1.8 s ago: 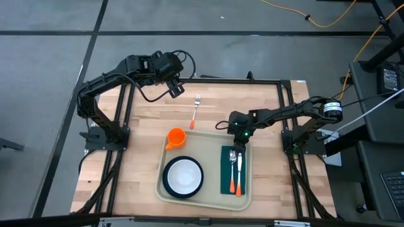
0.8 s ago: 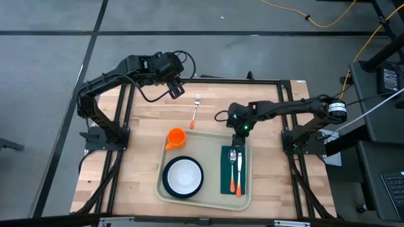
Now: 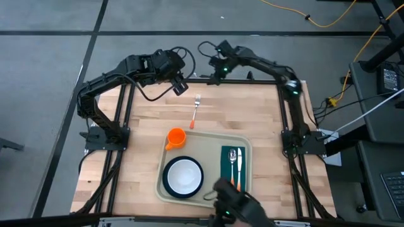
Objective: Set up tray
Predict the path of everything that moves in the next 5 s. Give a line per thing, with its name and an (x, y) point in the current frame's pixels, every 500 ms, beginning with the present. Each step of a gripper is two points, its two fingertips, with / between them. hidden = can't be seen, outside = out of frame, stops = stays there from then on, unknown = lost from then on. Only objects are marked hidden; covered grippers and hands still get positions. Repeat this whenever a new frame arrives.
robot's right gripper: (208, 85)/(211, 80) (201, 93)/(204, 88) (196, 95)/(198, 90) (198, 97)/(201, 93) (198, 98)/(200, 95) (197, 99)/(198, 97) (197, 98)/(197, 98) (197, 98)/(197, 97) (196, 101)/(198, 99) (196, 101)/(198, 98) (199, 99)/(200, 98)

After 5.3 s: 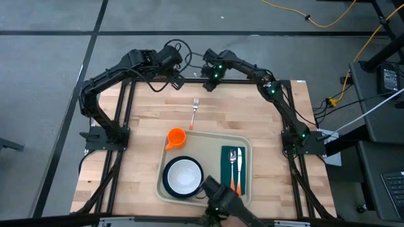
robot's left gripper: (171, 68)/(176, 73) (184, 82)/(188, 86) (191, 102)/(194, 105) (193, 101)/(197, 104) (198, 93)/(202, 95) (178, 97)/(182, 101) (190, 97)/(195, 100) (192, 97)/(197, 100) (194, 101)/(200, 104) stops
robot's right gripper: (207, 92)/(208, 91) (216, 84)/(218, 82) (230, 80)/(232, 78) (235, 83)/(236, 81) (233, 82)/(234, 80) (233, 84)/(234, 82) stops

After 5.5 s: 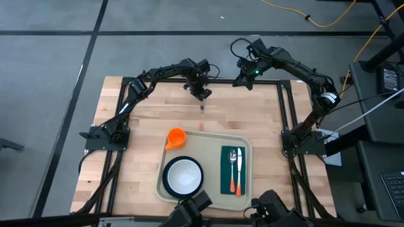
fork with orange handle: (202, 115) (209, 114) (215, 109) (221, 108) (226, 111) (227, 113) (229, 115) stops
robot's left gripper: (202, 102)/(202, 102) (208, 100)/(208, 100) (211, 92)/(211, 92) (215, 94)/(215, 94) (221, 93)/(221, 93) (224, 98)/(224, 98) stops
robot's right gripper: (233, 86)/(233, 84) (233, 87)/(233, 85) (230, 89)/(230, 87) (226, 87)/(227, 86) (226, 92)/(226, 89) (226, 95)/(225, 90) (224, 100)/(223, 95) (223, 95)/(222, 93) (223, 94)/(223, 93) (227, 87)/(227, 85) (231, 92)/(230, 87)

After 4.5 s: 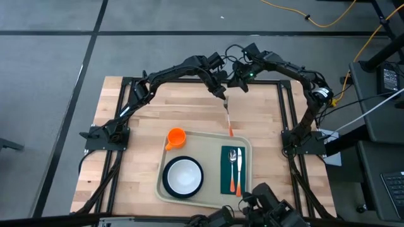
fork with orange handle: (229, 117) (229, 117) (229, 117) (229, 118) (229, 118) (225, 119) (225, 117) (230, 136) (223, 155) (223, 172) (224, 171)
robot's left gripper: (225, 100)/(225, 100) (225, 100)/(225, 100) (225, 100)/(225, 100) (225, 101)/(225, 101) (226, 102)/(226, 102) (226, 101)/(226, 101) (222, 102)/(222, 103) (196, 94)/(197, 95) (185, 74)/(186, 76) (176, 62)/(177, 64) (179, 65)/(179, 67)
robot's right gripper: (227, 87)/(227, 85) (231, 92)/(230, 87) (231, 100)/(228, 94) (229, 102)/(226, 97) (228, 102)/(226, 99) (226, 100)/(226, 100) (227, 98)/(227, 98) (230, 114)/(230, 114) (218, 134)/(218, 134) (222, 151)/(222, 151) (224, 152)/(224, 152)

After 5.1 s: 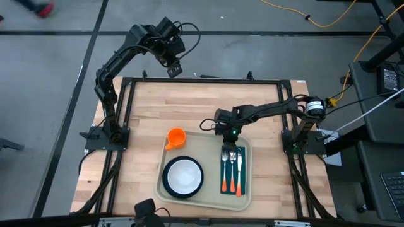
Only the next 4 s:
robot's left gripper: (179, 64)/(180, 66) (180, 64)/(181, 66) (180, 64)/(180, 66) (180, 64)/(180, 65) (180, 64)/(180, 66) (170, 65)/(170, 66) (133, 89)/(132, 92) (132, 109)/(131, 111) (150, 121)/(148, 123)
robot's right gripper: (224, 150)/(224, 150) (224, 149)/(224, 149) (224, 150)/(224, 150) (223, 151)/(223, 149) (220, 149)/(220, 146) (212, 114)/(213, 109) (255, 99)/(254, 93) (259, 125)/(257, 120) (257, 127)/(257, 121)

